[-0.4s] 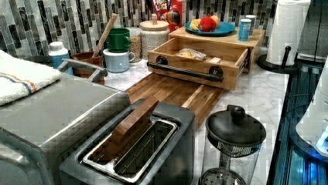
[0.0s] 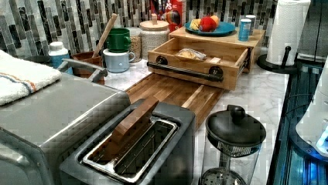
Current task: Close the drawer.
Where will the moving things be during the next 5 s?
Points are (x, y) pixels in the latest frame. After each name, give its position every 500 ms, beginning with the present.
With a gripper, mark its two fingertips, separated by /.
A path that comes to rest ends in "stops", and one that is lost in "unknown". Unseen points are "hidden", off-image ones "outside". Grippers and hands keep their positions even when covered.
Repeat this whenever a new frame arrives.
wooden drawer with black handle: (197, 62) (197, 62) (197, 62) (197, 62) (197, 62) (197, 62) (197, 62) (198, 62) (201, 59) (205, 57) (209, 53)
black robot gripper: outside outside outside (158, 49)/(167, 44) (158, 67)/(160, 65) (160, 71)/(162, 69) (167, 73)/(169, 71) (174, 74)/(176, 72) (179, 71)/(181, 69) (180, 68)/(182, 66) (187, 63)/(189, 61)

